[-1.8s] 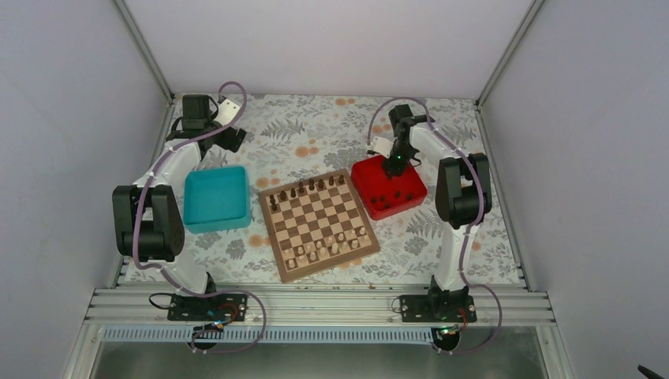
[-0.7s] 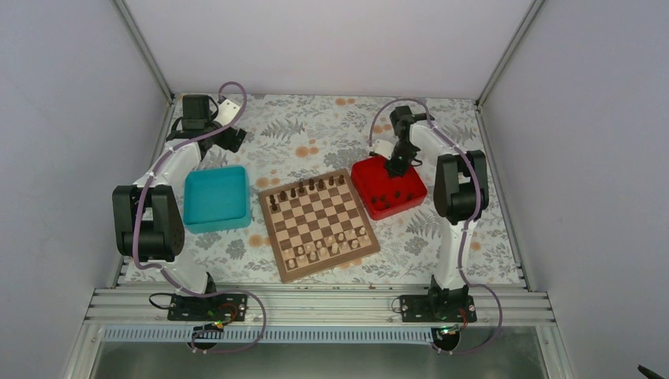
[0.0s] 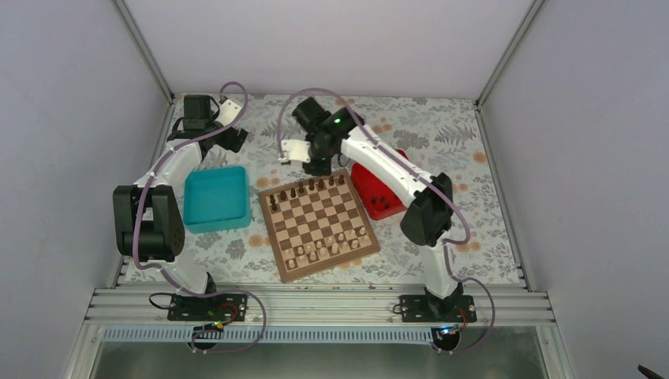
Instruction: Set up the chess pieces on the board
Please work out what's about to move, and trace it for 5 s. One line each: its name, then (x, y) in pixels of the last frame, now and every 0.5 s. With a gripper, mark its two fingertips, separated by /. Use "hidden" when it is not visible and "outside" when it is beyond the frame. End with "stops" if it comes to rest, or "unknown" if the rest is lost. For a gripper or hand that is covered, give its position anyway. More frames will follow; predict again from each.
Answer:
robot's right gripper: (310, 169)/(310, 166) (292, 199)/(291, 197) (286, 209)/(285, 207) (285, 206)/(285, 204) (287, 208)/(286, 201) (313, 163)/(315, 148) (390, 158)/(396, 149) (391, 163)/(397, 155) (393, 166)/(399, 159) (394, 168)/(397, 165) (387, 161)/(388, 159)

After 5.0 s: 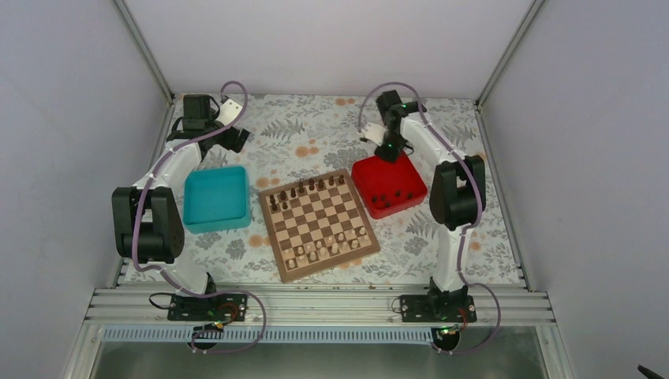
robot's right gripper: (385, 159)/(386, 157) (310, 175)/(311, 173) (301, 201)/(301, 198) (298, 205)/(298, 203) (297, 203)/(297, 199) (298, 203)/(298, 194) (374, 150)/(380, 138) (387, 192)/(392, 183) (384, 195)/(388, 187) (383, 198)/(385, 193) (379, 180)/(380, 178)

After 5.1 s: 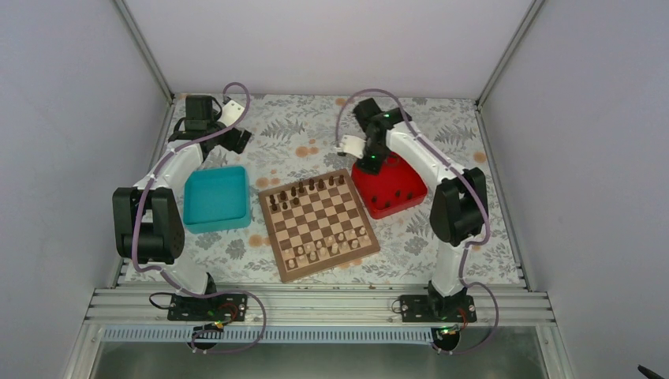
robot's right gripper: (363, 171)/(364, 169) (315, 191)/(315, 189) (310, 197)/(310, 195) (305, 200)/(305, 197) (305, 200)/(305, 192) (363, 161)/(368, 149) (398, 185)/(404, 176) (395, 194)/(401, 187) (398, 195)/(399, 193) (364, 166)/(365, 164) (324, 189)/(325, 187)

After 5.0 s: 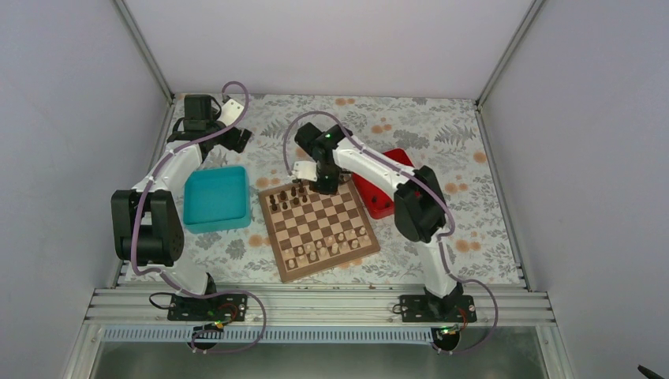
robot's right gripper: (324, 191)/(324, 189) (315, 195)/(315, 192) (314, 197)/(315, 195) (314, 199)/(315, 194) (321, 186)/(323, 176) (379, 188)/(383, 179) (375, 195)/(378, 187) (377, 199)/(381, 191) (377, 200)/(380, 192) (376, 200)/(377, 195) (380, 194)/(381, 193)

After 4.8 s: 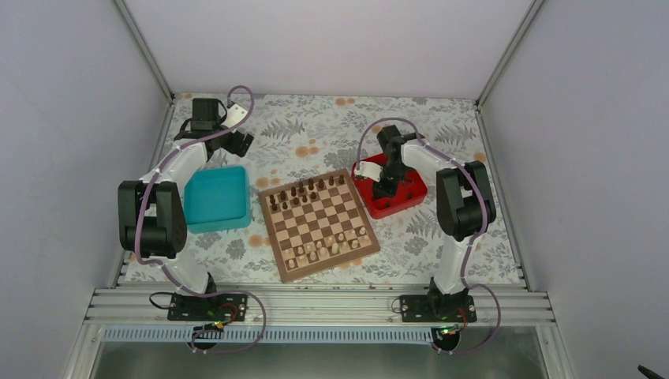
red tray: (389, 184) (389, 184) (389, 184) (389, 184) (389, 184) (389, 184) (389, 184) (389, 184) (391, 180) (399, 174) (410, 176)
dark chess pawn: (374, 197) hidden hidden hidden hidden hidden (323, 194) stops
dark chess pawn: (387, 204) (387, 204) (387, 204) (387, 204) (387, 204) (387, 204) (387, 204) (387, 204) (388, 200) (393, 190) (400, 187)
robot's right gripper: (376, 197)/(376, 195) (381, 169)/(382, 167) (339, 185)/(339, 183) (327, 194)/(327, 192) (324, 192)/(324, 190) (324, 194)/(324, 191) (328, 195)/(329, 186) (372, 151)/(372, 150) (395, 161)/(395, 161) (413, 153)/(413, 152) (440, 176)/(441, 175)

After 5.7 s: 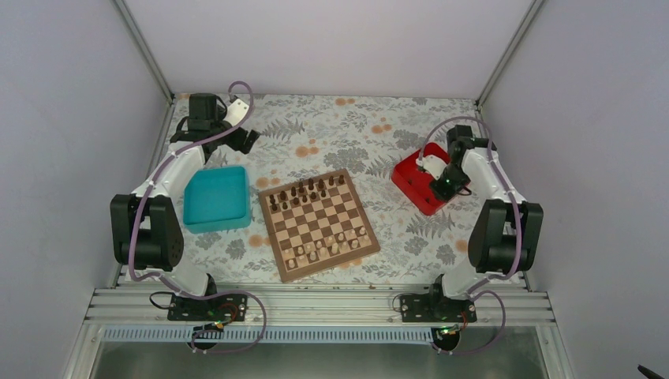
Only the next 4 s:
red tray: (425, 179) (425, 179) (425, 179) (424, 178) (416, 166) (411, 157) (412, 157) (410, 160) (409, 163)
dark chess pawn: (410, 181) (410, 181) (408, 180) (407, 179) (396, 164) (390, 154) stops
dark chess pawn: (428, 199) (428, 199) hidden hidden hidden (394, 172) (393, 171) (391, 173) (388, 175)
robot's right gripper: (437, 198)/(439, 196) (441, 208)/(442, 208) (439, 225)/(439, 225) (439, 210)/(439, 209) (424, 189)/(425, 188) (408, 177)/(408, 177) (426, 138)/(427, 138) (426, 121)/(426, 120) (425, 128)/(425, 127)

